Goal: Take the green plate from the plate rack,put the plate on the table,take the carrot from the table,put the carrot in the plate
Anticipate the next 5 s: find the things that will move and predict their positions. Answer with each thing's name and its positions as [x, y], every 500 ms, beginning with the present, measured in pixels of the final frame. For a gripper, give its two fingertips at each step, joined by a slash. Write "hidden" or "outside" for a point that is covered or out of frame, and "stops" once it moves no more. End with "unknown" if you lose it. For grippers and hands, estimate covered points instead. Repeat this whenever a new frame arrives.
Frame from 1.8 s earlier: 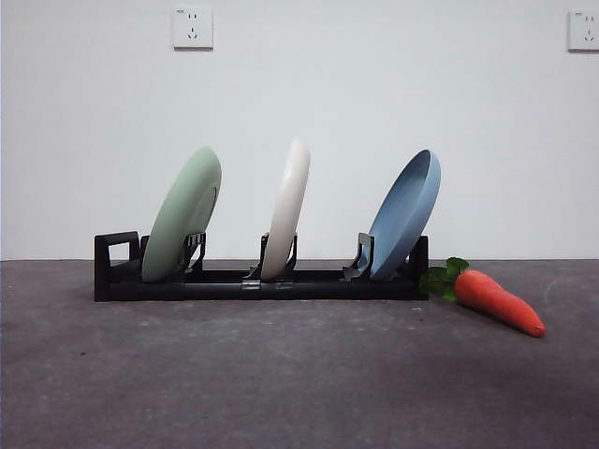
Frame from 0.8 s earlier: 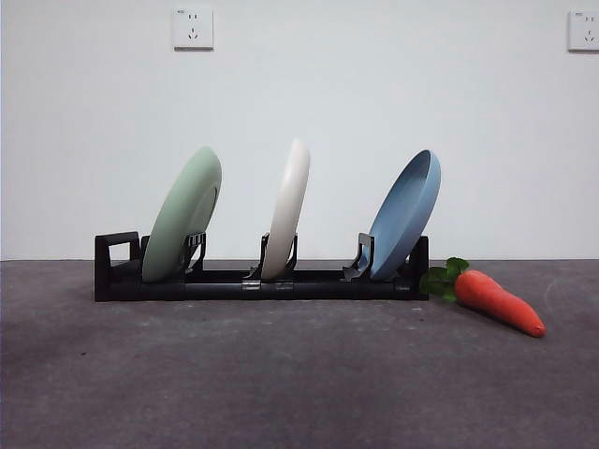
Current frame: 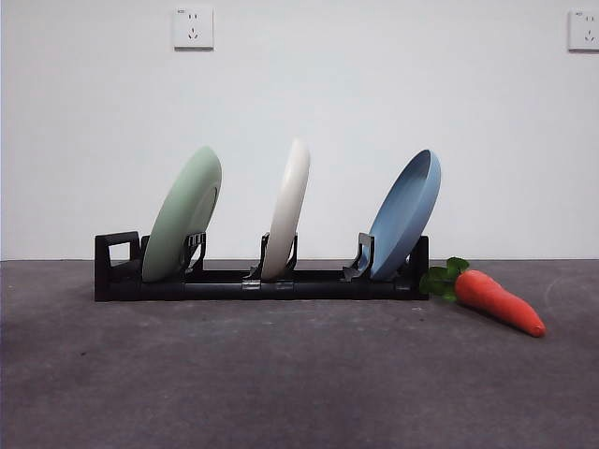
green plate: [183, 214] [183, 214] [183, 214] [182, 214] [178, 181] [167, 95] [185, 110] [246, 263] [234, 321] [240, 338] [240, 338]
left gripper: outside [54, 78]/[88, 50] [161, 145]/[212, 125] [181, 182]/[215, 177] [187, 141]/[201, 146] [178, 46]/[189, 53] [201, 69]/[210, 82] [262, 255]/[270, 274] [226, 335]/[230, 365] [241, 320]/[263, 363] outside

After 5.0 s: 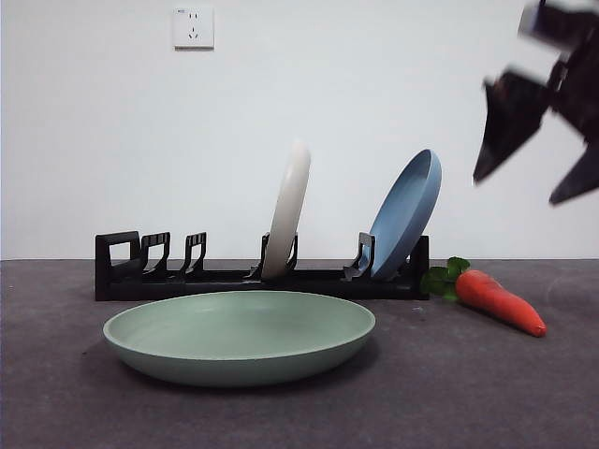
orange carrot with green leaves: [485, 297] [485, 297] [465, 279] [358, 235] [244, 308] [238, 319] stops
right gripper: [475, 181]/[551, 202] [456, 276]/[519, 280] [450, 280]/[484, 273] [344, 234]/[379, 227] [230, 303]/[280, 300] [257, 237]/[339, 262] [395, 70]/[487, 126] [431, 0]/[508, 11] outside outside outside

